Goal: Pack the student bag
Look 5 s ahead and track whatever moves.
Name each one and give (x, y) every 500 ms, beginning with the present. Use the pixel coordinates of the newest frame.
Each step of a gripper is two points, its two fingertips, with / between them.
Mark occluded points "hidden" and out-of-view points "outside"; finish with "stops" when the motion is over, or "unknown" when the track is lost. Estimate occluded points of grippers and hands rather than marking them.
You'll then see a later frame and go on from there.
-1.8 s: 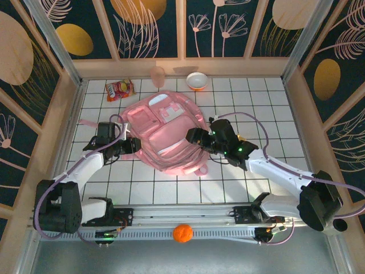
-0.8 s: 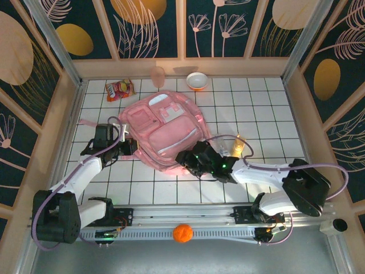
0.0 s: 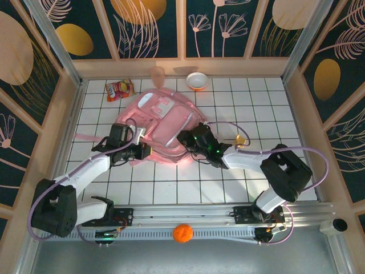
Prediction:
pink backpack: (161, 126) (155, 130) (150, 135) (150, 135) (150, 135) (150, 135) (151, 135) (152, 134) (153, 132) stops
robot's left gripper: (151, 150)/(151, 150) (161, 157)/(163, 157) (159, 142)/(168, 149) (142, 146)/(148, 160) (144, 154)/(145, 156) (145, 154)/(145, 155) (145, 153)/(145, 153) (147, 151)/(147, 151) (132, 139)/(138, 151) (159, 143)/(162, 157) (164, 152)/(164, 152)
robot's right gripper: (178, 136)/(182, 140) (179, 131)/(182, 135) (181, 129)/(187, 134) (182, 141)/(190, 143) (172, 161)/(178, 161) (162, 159)/(168, 160) (173, 155)/(173, 155) (188, 149)/(188, 149) (176, 164)/(176, 164) (175, 164)/(175, 164) (177, 159)/(177, 159)

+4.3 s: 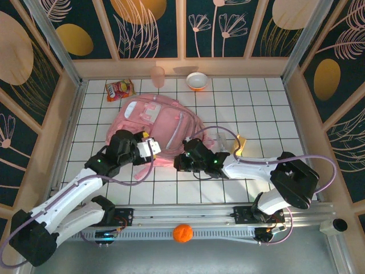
pink backpack: (154, 131) (153, 131) (152, 131) (156, 131) (153, 132) (153, 132) (154, 133) (157, 135) (159, 134) (160, 135) (160, 141)
robot's left gripper: (147, 136)/(153, 152) (164, 149)/(165, 156) (160, 152)/(160, 152) (148, 151)/(150, 159) (170, 132)/(177, 149) (175, 137)/(180, 146) (172, 150)/(172, 150) (152, 147)/(152, 147) (167, 146)/(170, 160) (175, 149)/(175, 151) (166, 160)/(166, 161)
robot's right gripper: (175, 164)/(175, 164) (175, 163)/(175, 163) (186, 152)/(186, 152) (189, 151)/(190, 151) (184, 155)/(185, 155) (184, 155)/(184, 155) (192, 148)/(192, 148) (193, 146)/(193, 146) (185, 155)/(185, 155) (188, 153)/(188, 153) (205, 128)/(205, 128)

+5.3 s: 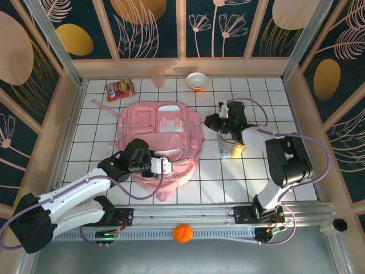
pink backpack: (160, 145) (155, 146) (155, 146) (155, 146) (155, 146) (155, 146) (155, 146) (156, 146) (156, 146) (155, 145) (152, 145)
robot's left gripper: (165, 162)/(165, 162) (157, 155)/(157, 156) (156, 157)/(156, 158) (157, 158)/(157, 158) stops
robot's right gripper: (204, 121)/(204, 121) (189, 137)/(193, 132) (183, 164)/(186, 158) (181, 162)/(182, 160) (182, 159)/(185, 154) (185, 156)/(185, 156) (189, 148)/(192, 145) (189, 157)/(191, 149) (185, 159)/(187, 151) (182, 156)/(182, 156) (190, 140)/(190, 139)

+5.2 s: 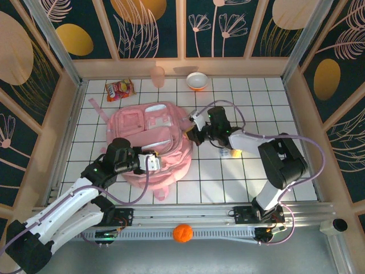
pink backpack: (151, 144) (157, 145) (157, 145) (157, 145) (157, 145) (157, 145) (157, 145) (159, 146) (159, 145) (158, 144) (158, 142)
robot's left gripper: (158, 156)/(158, 156) (157, 150)/(160, 163) (152, 143)/(158, 160) (154, 147)/(158, 164) (155, 155)/(155, 155) (154, 154)/(154, 154) (155, 155)/(155, 155) (155, 155)/(155, 156) (154, 154)/(154, 154) (154, 152)/(154, 152) (152, 149)/(152, 149)
robot's right gripper: (187, 133)/(187, 133) (191, 132)/(193, 130) (188, 145)/(192, 139) (187, 147)/(191, 140) (187, 150)/(191, 142) (186, 147)/(189, 138) (181, 149)/(181, 141) (183, 150)/(183, 147) (183, 149)/(183, 149) (181, 149)/(181, 149) (181, 146)/(181, 145)

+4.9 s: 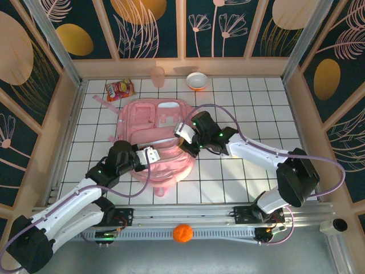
pink backpack: (158, 142) (158, 142) (158, 142) (159, 142) (161, 142) (163, 142) (165, 142) stops
robot's left gripper: (152, 149)/(152, 150) (153, 149)/(153, 150) (153, 148)/(153, 148) (153, 149)/(153, 149) (154, 149)/(154, 149) (154, 149)/(154, 149) (156, 147)/(157, 148) (160, 148)/(161, 148) stops
robot's right gripper: (180, 146)/(180, 146) (180, 151)/(180, 150) (182, 148)/(182, 148) (182, 148)/(182, 148) (181, 156)/(183, 153) (183, 158)/(186, 154) (183, 156)/(183, 156) (170, 157)/(170, 157) (174, 152)/(179, 146) (185, 150)/(189, 141) (181, 145)/(182, 140)

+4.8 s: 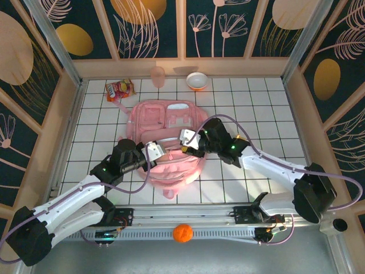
pink backpack: (167, 144) (166, 142) (165, 141) (165, 141) (166, 141) (166, 140) (168, 140) (177, 141) (181, 143) stops
robot's left gripper: (163, 149)/(163, 149) (158, 139)/(163, 146) (159, 139)/(166, 140) (161, 146)/(167, 145) (158, 147)/(165, 147) (164, 147)/(169, 147) (161, 147)/(162, 147) (141, 141)/(141, 141) (133, 133)/(144, 136) (146, 130)/(158, 143) (163, 125)/(164, 126)
robot's right gripper: (182, 147)/(185, 138) (179, 140)/(179, 140) (175, 139)/(175, 139) (174, 140)/(174, 139) (174, 140)/(174, 140) (175, 139)/(175, 139) (176, 139)/(176, 139) (188, 135)/(188, 134) (191, 135)/(191, 135) (190, 134)/(190, 134) (189, 132)/(191, 124)

